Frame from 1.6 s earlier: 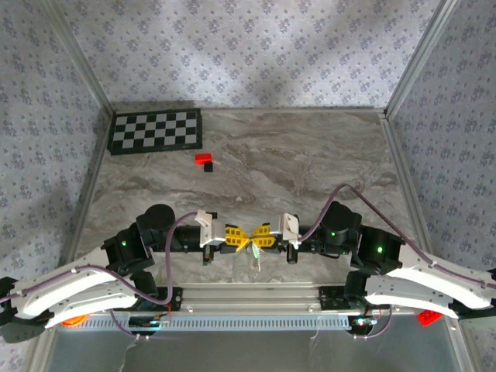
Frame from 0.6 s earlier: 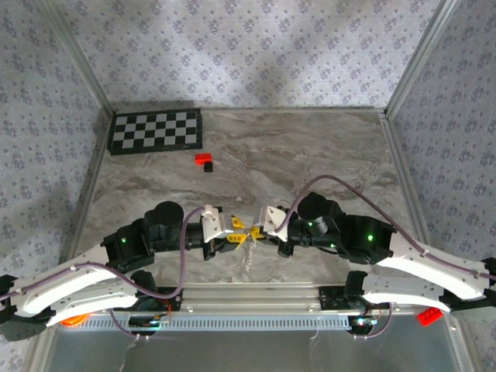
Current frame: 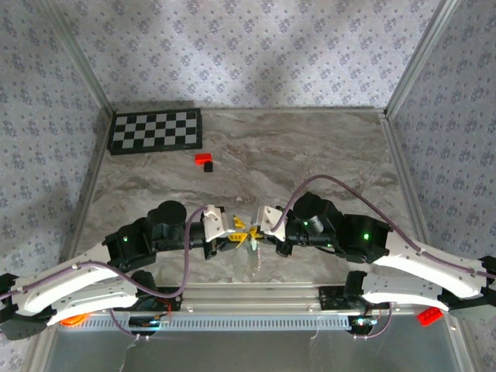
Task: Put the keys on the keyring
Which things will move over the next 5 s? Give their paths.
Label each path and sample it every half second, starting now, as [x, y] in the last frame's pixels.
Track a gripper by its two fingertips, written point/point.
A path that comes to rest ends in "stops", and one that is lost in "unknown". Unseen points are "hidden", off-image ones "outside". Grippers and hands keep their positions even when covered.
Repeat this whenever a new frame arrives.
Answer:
large metal keyring with small rings: [246, 259] [247, 255] [248, 250] stops
key with green tag: [253, 243] [253, 242] [253, 241] [250, 241] [248, 242] [246, 245] [244, 247] [243, 248] [243, 249] [245, 247] [246, 246]
robot's right gripper: [252, 231]/[252, 231] [251, 232]/[251, 232] [250, 231]/[250, 231] [252, 238]/[253, 231] [251, 243]/[253, 228] [256, 238]/[258, 228] [255, 245]/[257, 231] [252, 243]/[253, 234] [251, 238]/[252, 236] [254, 234]/[254, 234] [255, 234]/[255, 234]

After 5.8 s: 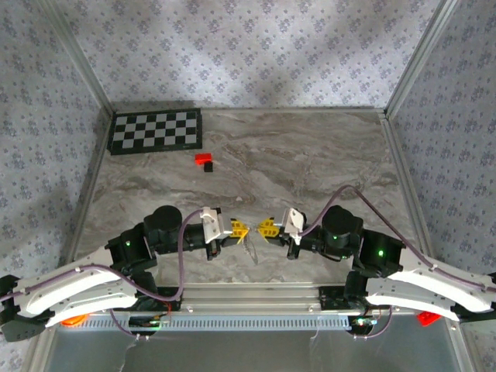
large metal keyring with small rings: [251, 246] [252, 240] [250, 230] [260, 213] [271, 195] [282, 177] [273, 162] [268, 162] [263, 163] [261, 168] [263, 181]
key with green tag: [246, 243] [247, 235] [250, 223] hidden hidden hidden hidden hidden hidden hidden hidden
robot's left gripper: [246, 228]/[246, 228] [248, 225]/[249, 226] [239, 218]/[246, 236] [241, 210]/[253, 239] [241, 207]/[257, 236] [237, 204]/[254, 232] stops
robot's right gripper: [259, 228]/[259, 228] [257, 221]/[257, 221] [255, 214]/[256, 214] [259, 204]/[260, 204] [275, 179]/[275, 179] [274, 162]/[274, 162] [276, 145]/[276, 145] [267, 147]/[267, 147] [259, 151]/[259, 151] [257, 166]/[257, 166] [262, 180]/[262, 180]

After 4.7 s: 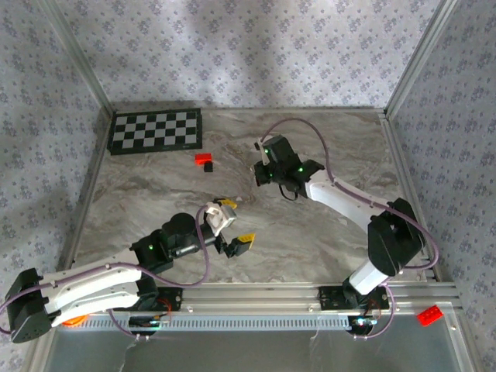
large metal keyring with small rings: [260, 172] [265, 187] [266, 192] [266, 197] [267, 202] stops
robot's left gripper: [236, 206]/[253, 232] [233, 205]/[251, 231] [229, 206]/[246, 233] [228, 208]/[245, 235] [227, 209]/[244, 235] [226, 209]/[244, 235] [221, 207]/[242, 229] [210, 205]/[234, 224] [185, 201]/[213, 215] [163, 200]/[195, 207] [145, 199]/[177, 198]
robot's right gripper: [258, 169]/[259, 169] [268, 187]/[268, 187] [275, 204]/[275, 204] [284, 218]/[284, 218] [285, 223]/[286, 223] [284, 225]/[284, 225] [282, 226]/[283, 225] [287, 232]/[294, 231] [288, 225]/[310, 222] [301, 209]/[329, 209] [327, 191]/[355, 197]

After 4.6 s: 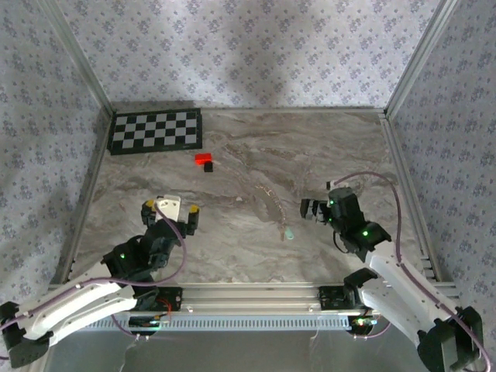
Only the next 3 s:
robot's left gripper: [158, 201]/[190, 205] [141, 201]/[172, 199] [125, 198]/[155, 191] [125, 201]/[153, 193] [128, 187]/[156, 180] [128, 184]/[156, 177] [131, 182]/[158, 176]
robot's right gripper: [306, 202]/[334, 204] [334, 192]/[361, 200] [349, 192]/[376, 202] [343, 192]/[371, 198] [342, 183]/[369, 189] [340, 177]/[367, 182] [339, 175]/[366, 180]

